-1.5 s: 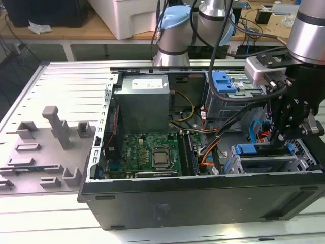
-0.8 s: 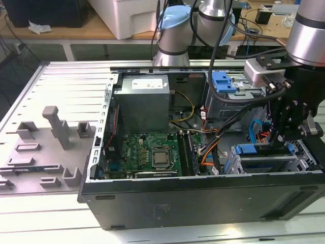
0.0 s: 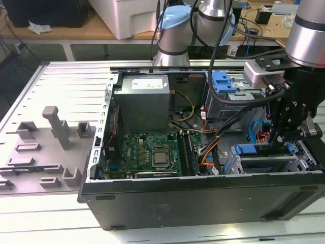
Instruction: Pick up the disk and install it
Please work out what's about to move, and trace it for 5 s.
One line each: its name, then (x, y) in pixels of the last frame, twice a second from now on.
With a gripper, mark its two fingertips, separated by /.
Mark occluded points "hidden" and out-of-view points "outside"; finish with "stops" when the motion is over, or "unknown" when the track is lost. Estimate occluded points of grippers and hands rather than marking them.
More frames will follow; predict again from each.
gripper: (275, 141)/(277, 144) (275, 141)/(277, 144) (275, 142)/(277, 144) (275, 142)/(276, 144) (275, 141)/(277, 144) (272, 137)/(280, 149) (271, 135)/(281, 150) (273, 132)/(283, 147) (275, 130)/(285, 144) stops

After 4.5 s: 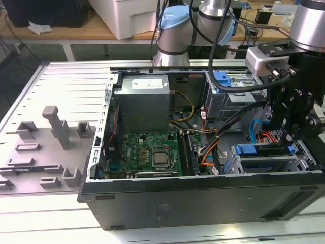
gripper: (275, 128)/(285, 143) (275, 128)/(285, 143) (275, 128)/(285, 143) (275, 128)/(285, 142) (276, 126)/(286, 140) (278, 123)/(288, 138) (278, 122)/(289, 137) (278, 120)/(289, 134) (278, 118)/(289, 132) stops

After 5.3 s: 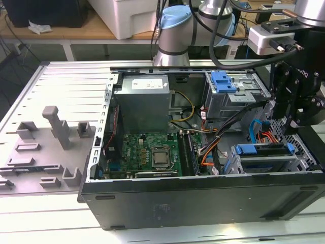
gripper: (278, 117)/(289, 131) (278, 116)/(289, 130) (276, 114)/(286, 127) (274, 113)/(283, 126) (271, 113)/(280, 127) (269, 112)/(278, 126) (263, 115)/(272, 128) (260, 116)/(269, 130) (261, 117)/(270, 130) (261, 115)/(269, 128) (260, 114)/(268, 127)

